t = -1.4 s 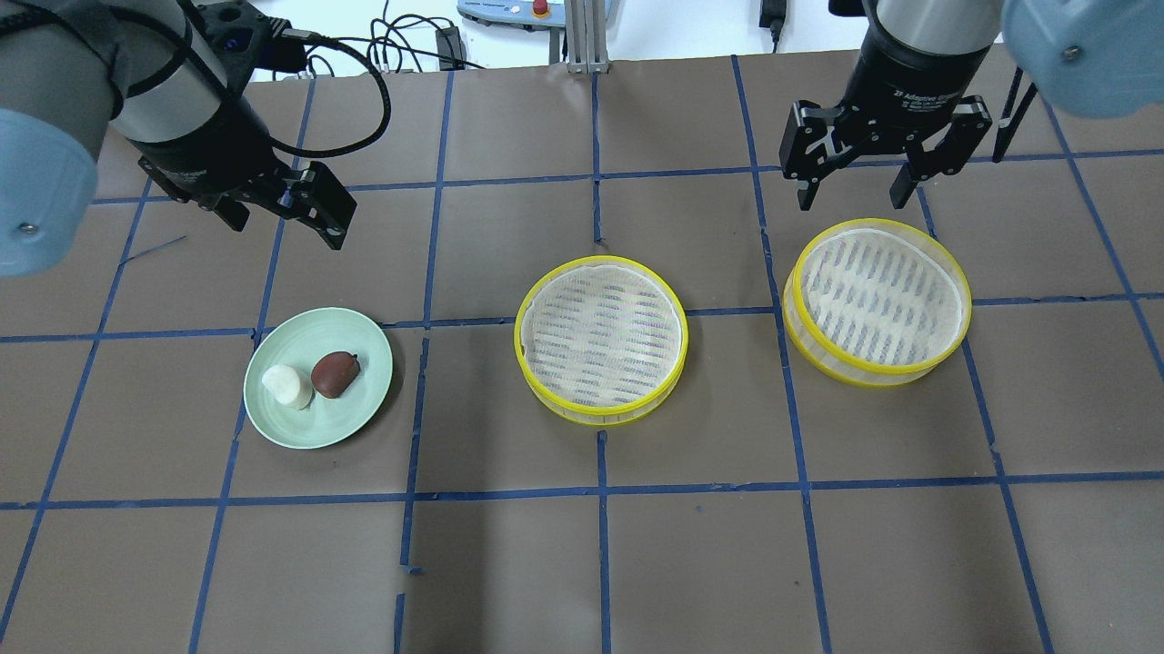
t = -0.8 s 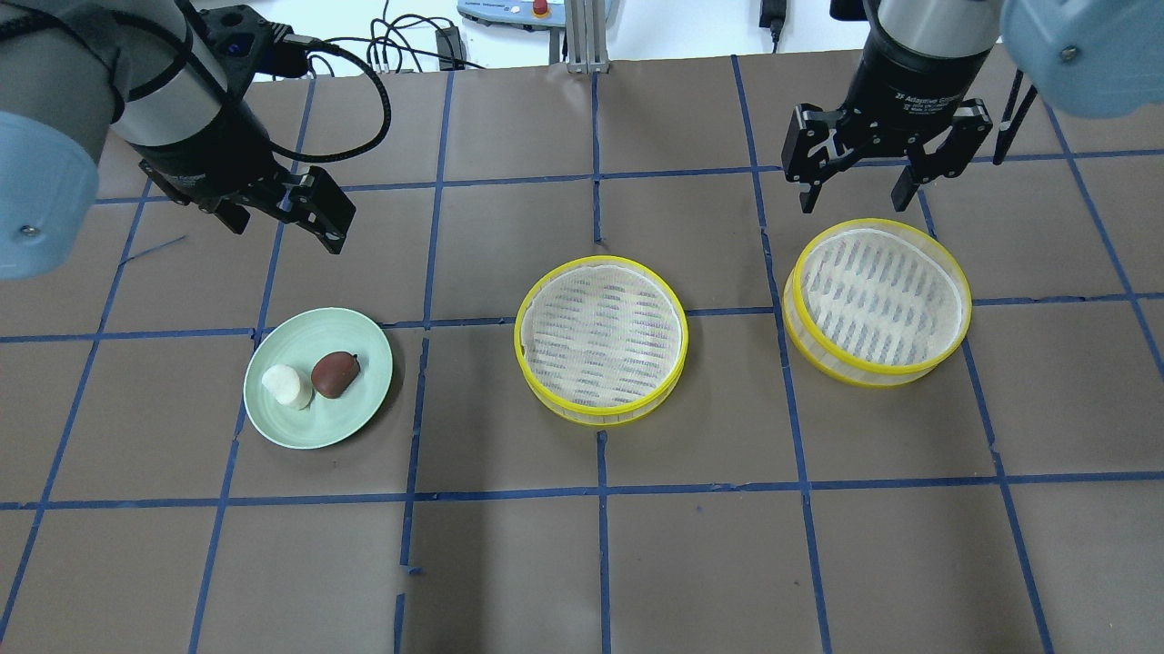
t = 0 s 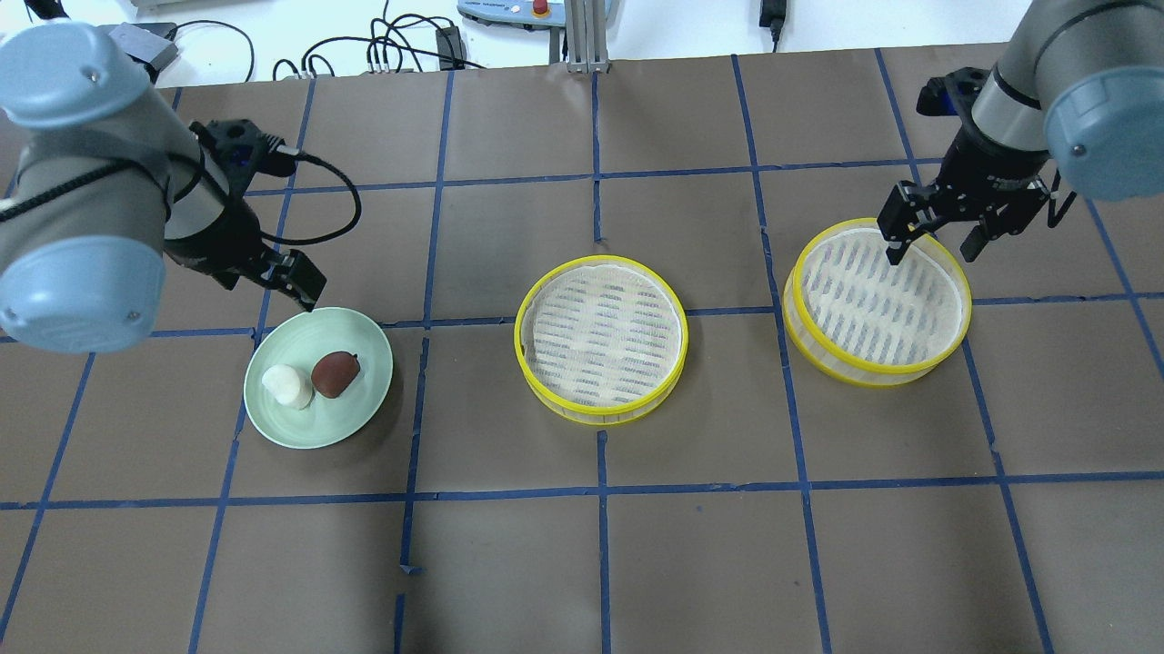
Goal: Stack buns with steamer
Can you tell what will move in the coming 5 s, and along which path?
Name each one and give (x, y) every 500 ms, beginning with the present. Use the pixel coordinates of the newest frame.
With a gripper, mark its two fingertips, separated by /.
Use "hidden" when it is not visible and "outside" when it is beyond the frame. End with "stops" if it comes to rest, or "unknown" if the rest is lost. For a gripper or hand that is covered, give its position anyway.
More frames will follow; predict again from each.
white bun: (286, 385) (286, 385) (286, 385) (279, 383) (284, 360) (400, 324) (505, 312) (569, 312) hidden hidden hidden
brown bun: (335, 372) (335, 372) (335, 372) (314, 351) stops
yellow-rimmed steamer basket: (877, 302) (877, 302) (877, 302) (882, 308) (896, 292) (906, 282) (883, 284) (770, 278) (692, 285) (628, 295) (600, 308)
robot's left gripper: (236, 315)/(303, 333) (252, 362)/(310, 377) (266, 376)/(312, 384) (280, 381)/(290, 382) (283, 357)/(288, 357) (393, 317)/(398, 317) (534, 308)/(538, 307) (536, 306)/(586, 294) (438, 271)/(507, 270) (324, 307)/(390, 315) (298, 354)/(357, 362)
robot's right gripper: (905, 263)/(971, 259) (944, 277)/(999, 268) (943, 294)/(981, 288) (958, 293)/(964, 292) (968, 279)/(974, 278) (986, 259)/(993, 258) (970, 260)/(976, 259) (863, 255)/(869, 254) (776, 266)/(783, 265) (709, 283)/(715, 283) (686, 297)/(693, 296)

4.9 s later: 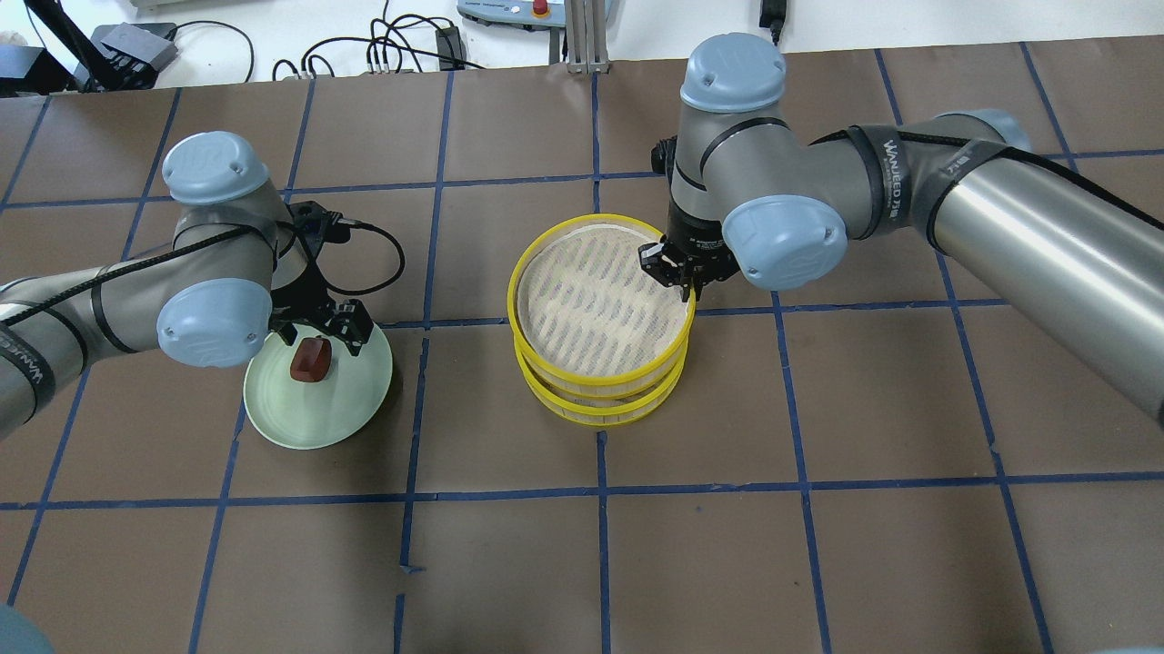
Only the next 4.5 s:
brown bun: (311, 360) (309, 341) (307, 322) (306, 303) (376, 286) (451, 270) (518, 262) (596, 293) (625, 290) (626, 289)
robot's left gripper: (303, 343)/(363, 352) (302, 371)/(349, 378) (305, 353)/(314, 354) (298, 313)/(305, 313) (372, 291)/(380, 290) (463, 270)/(468, 269) (525, 265)/(530, 263) (542, 275)/(588, 258) (463, 247)/(539, 236) (290, 231)/(379, 232)
robot's right gripper: (688, 295)/(694, 294) (685, 301)/(692, 300) (683, 305)/(690, 304) (682, 311)/(689, 310) (686, 318)/(693, 317) (672, 310)/(713, 305) (724, 238)/(806, 234) (780, 213)/(878, 211) stops

